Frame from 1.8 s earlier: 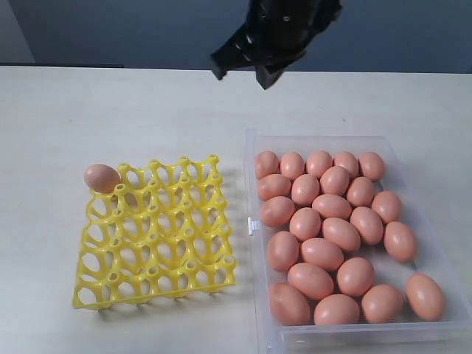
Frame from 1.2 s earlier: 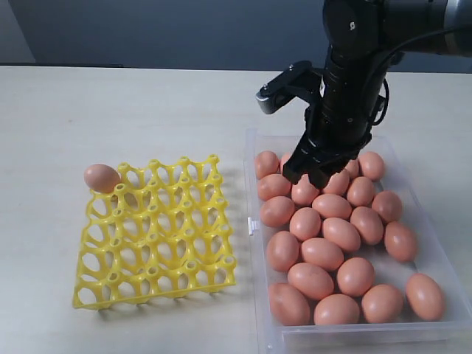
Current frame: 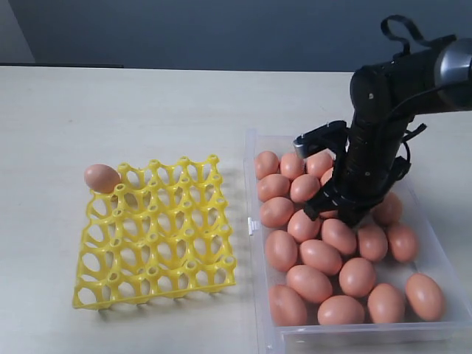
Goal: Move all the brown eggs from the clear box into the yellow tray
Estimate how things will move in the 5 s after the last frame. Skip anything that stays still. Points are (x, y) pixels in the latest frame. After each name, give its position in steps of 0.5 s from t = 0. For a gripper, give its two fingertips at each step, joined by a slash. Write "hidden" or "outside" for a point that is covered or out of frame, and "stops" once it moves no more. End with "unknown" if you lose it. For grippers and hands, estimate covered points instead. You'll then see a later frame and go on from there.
brown egg: (357, 277) (356, 280) (354, 282) (351, 280) (343, 272) (336, 264) (339, 267) (339, 270) (338, 272) (340, 272) (345, 240)
brown egg: (321, 257) (320, 256) (319, 256) (315, 254) (308, 250) (301, 244) (306, 242) stops
brown egg: (339, 236) (337, 235) (335, 235) (332, 233) (326, 229) (319, 223) (322, 220) hidden hidden hidden (326, 223)
brown egg: (341, 311) (340, 312) (339, 312) (338, 310) (334, 305) (326, 298) (324, 297) (323, 298) (322, 299) (323, 299) (328, 288)
brown egg: (304, 225) (304, 225) (303, 224) (302, 222) (297, 217) (290, 213) stops
clear plastic box: (355, 237) (355, 237) (355, 237) (354, 236) (351, 232) (344, 227) stops
robot's right gripper: (347, 225)/(347, 225) (333, 180)/(334, 180) (363, 235)/(396, 224) (348, 257)/(379, 247) (342, 250)/(374, 241) (334, 229)/(366, 221) (319, 252)/(353, 247) (322, 272)/(356, 267) (320, 277)/(355, 272) (319, 293)/(356, 281) (334, 278)/(362, 266)

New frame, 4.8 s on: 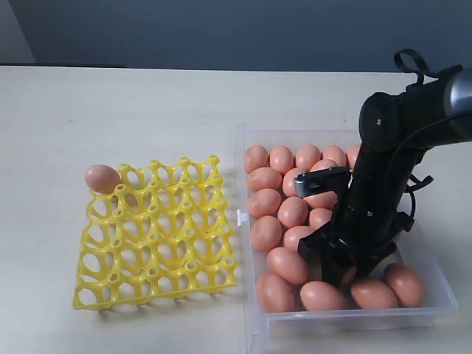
brown egg: (343, 271) (299, 190) (189, 128) (116, 158) (122, 155) (129, 153) (130, 155) (132, 155) hidden (136, 173) (136, 173)
brown egg: (323, 297) (335, 277) (344, 263) (347, 258) (347, 256) stops
robot's right gripper: (327, 291)/(355, 281) (272, 156)/(301, 151) (158, 149)/(171, 144) (99, 185)/(122, 169) (105, 183)/(128, 169) (116, 178)/(138, 163) (116, 180)/(138, 164) (119, 181)/(141, 165) (119, 181)/(146, 161) (143, 104)/(172, 86) (320, 226)/(345, 201)

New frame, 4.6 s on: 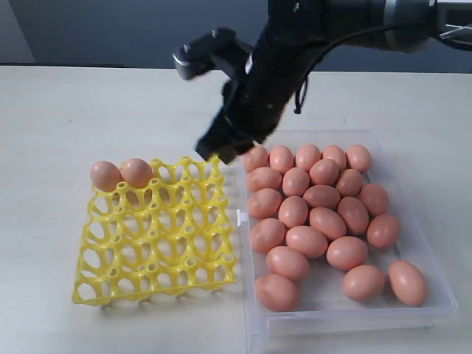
brown egg: (307, 241) (307, 241) (306, 243) (307, 244) (310, 244) (309, 251) (313, 252) (280, 205) (208, 135) (163, 152) (166, 160)
brown egg: (327, 223) (327, 223) (329, 225) (340, 230) (352, 236) (347, 233) stops
brown egg: (347, 253) (347, 253) (347, 253) (349, 260) (351, 268) (352, 265) stops
robot's right gripper: (229, 163)/(245, 151) (332, 234)/(356, 208) (312, 225)/(335, 201) (330, 217)/(332, 216) (317, 236)/(339, 220) (294, 254)/(314, 238) (292, 265)/(314, 248) (282, 233)/(305, 216) (178, 135)/(204, 130) (141, 148)/(165, 138) (152, 157)/(175, 147)

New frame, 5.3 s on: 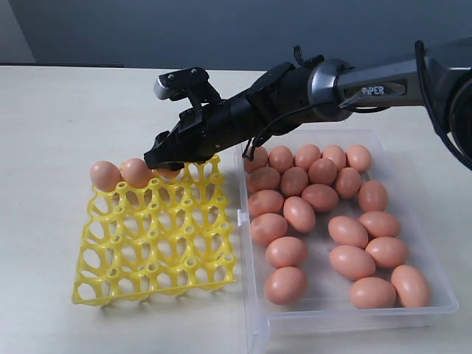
brown egg: (348, 232) (348, 232) (348, 232) (348, 232) (352, 242) (354, 244) (292, 169) (249, 139) (228, 150) (207, 161) (199, 168)
brown egg: (352, 263) (352, 263) (352, 263) (352, 263) (348, 271) (347, 273) (349, 254) (346, 240) (341, 232) (336, 224) (333, 221)
robot's right gripper: (148, 163)/(171, 153) (147, 146)/(174, 132) (336, 174)/(366, 159) (334, 223)/(358, 206) (329, 245)/(352, 228) (332, 252)/(354, 235) (287, 173)/(314, 160) (189, 121)/(213, 118) (180, 151)/(202, 147) (179, 152)/(201, 147) (182, 156)/(203, 149)

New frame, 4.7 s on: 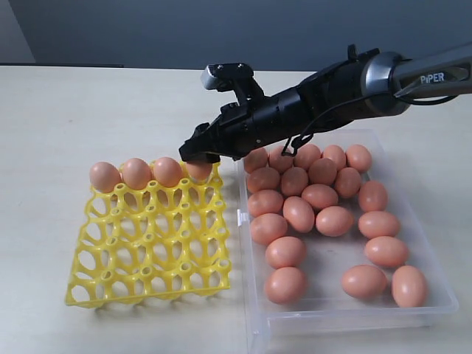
brown egg: (333, 221) (333, 221) (333, 221) (333, 221) (335, 221) (339, 224) (344, 229) (279, 164) (123, 170) (88, 183) (91, 183)
robot's right gripper: (181, 155)/(203, 148) (182, 156)/(203, 149) (178, 156)/(205, 147) (295, 155)/(323, 142) (336, 224)/(360, 206) (325, 232)/(343, 211) (327, 239)/(344, 218) (256, 161)/(281, 149) (91, 153)/(119, 140) (63, 178)/(89, 163) (79, 181)/(106, 166)

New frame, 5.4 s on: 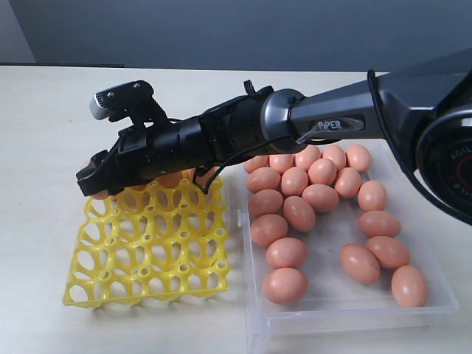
brown egg: (97, 181) (101, 193) (98, 199) stops
brown egg: (299, 214) (299, 214) (299, 214) (299, 214) (299, 214) (289, 218) (285, 222) (295, 226) (299, 217) (272, 191) (162, 192)
robot's right gripper: (80, 180)/(106, 166) (81, 192)/(108, 177) (81, 191)/(113, 174) (137, 148)/(166, 127) (342, 202)/(371, 182) (300, 219)/(326, 203) (275, 210)/(303, 197) (276, 230)/(302, 217) (281, 232)/(304, 219) (255, 164)/(281, 153) (129, 167)/(153, 160)

